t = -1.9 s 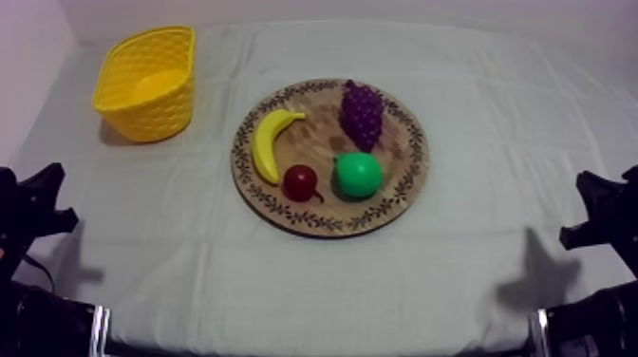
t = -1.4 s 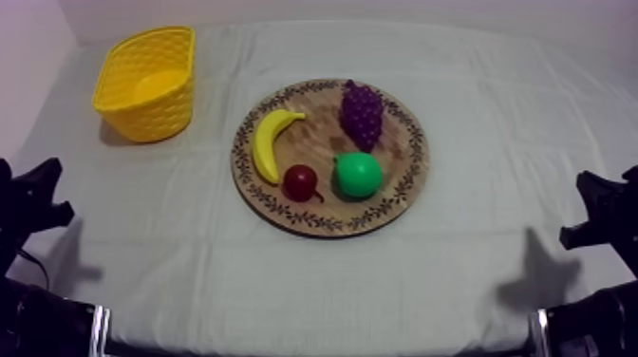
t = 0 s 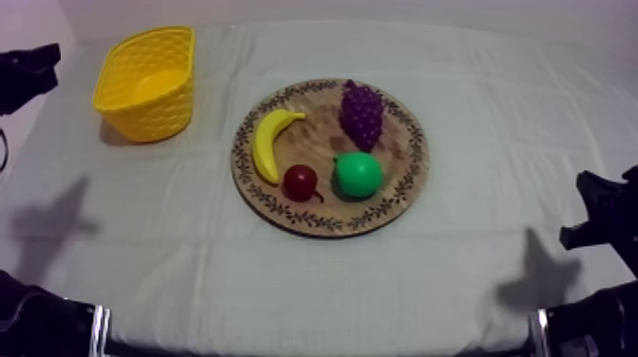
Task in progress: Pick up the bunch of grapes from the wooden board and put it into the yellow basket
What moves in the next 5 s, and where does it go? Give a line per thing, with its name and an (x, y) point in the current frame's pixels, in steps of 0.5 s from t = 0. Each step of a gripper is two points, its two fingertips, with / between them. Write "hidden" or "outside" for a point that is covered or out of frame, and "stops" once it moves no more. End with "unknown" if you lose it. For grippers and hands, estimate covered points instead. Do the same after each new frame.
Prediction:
robot's left gripper: (52, 51)/(52, 51) (76, 18)/(76, 18) outside (193, 8)/(193, 8) outside outside outside (338, 10)/(338, 10) (331, 17)/(331, 17) (326, 26)/(326, 26) (311, 52)/(311, 52)

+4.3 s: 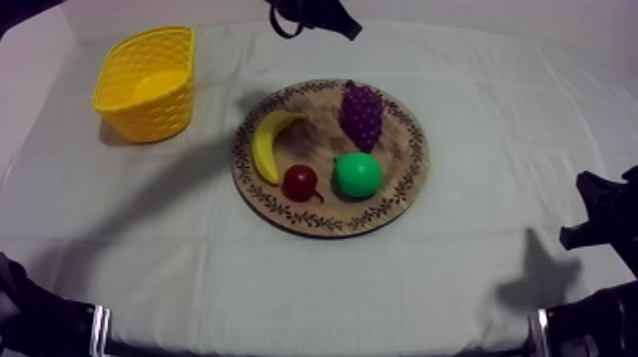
robot's left gripper: (326, 27)/(326, 27) (319, 37)/(319, 37) (312, 57)/(312, 57) (297, 56)/(299, 56) (284, 79)/(331, 77) (296, 88)/(351, 89) (320, 98)/(373, 100) (328, 107)/(378, 110) (332, 109)/(380, 112) (337, 113)/(383, 115) (329, 125)/(373, 125)

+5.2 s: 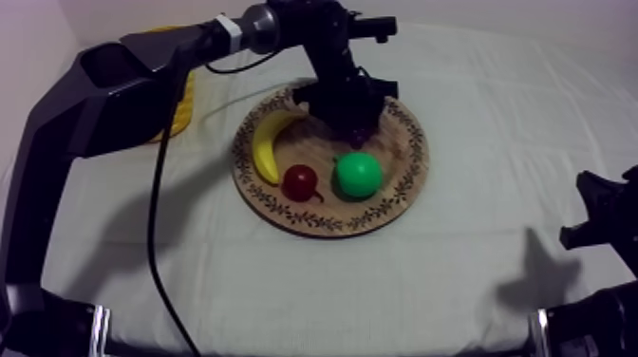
purple bunch of grapes: (358, 114) (355, 111) (352, 103) (348, 64) (337, 48) (299, 46) (236, 21) (166, 14) (126, 18) (125, 35) (136, 57)
robot's left gripper: (328, 127)/(372, 128) (331, 125)/(368, 127) (328, 116)/(365, 118) (321, 81)/(363, 83) (309, 65)/(353, 73) (269, 75)/(310, 89) (210, 29)/(252, 30) (138, 15)/(177, 7) (103, 42)/(140, 31) (108, 43)/(143, 33) (127, 71)/(159, 63)

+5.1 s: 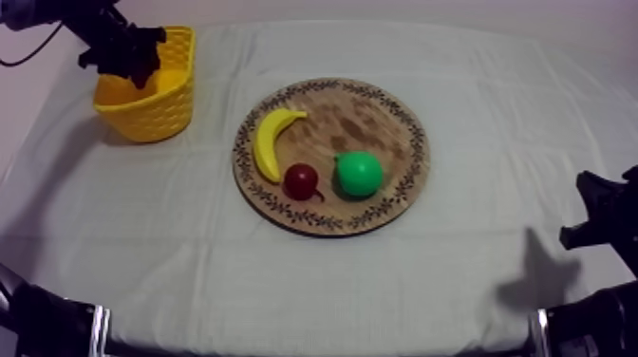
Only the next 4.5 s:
purple bunch of grapes: (139, 61) (139, 80) (139, 100) (138, 105) stops
robot's left gripper: (127, 72)/(160, 64) (120, 72)/(163, 60) (119, 68)/(165, 56) (104, 72)/(146, 63) (95, 100)/(114, 97) (75, 140)/(75, 140) (70, 182)/(70, 182) (59, 186)/(59, 186) (50, 178)/(50, 178) (52, 174)/(52, 174)

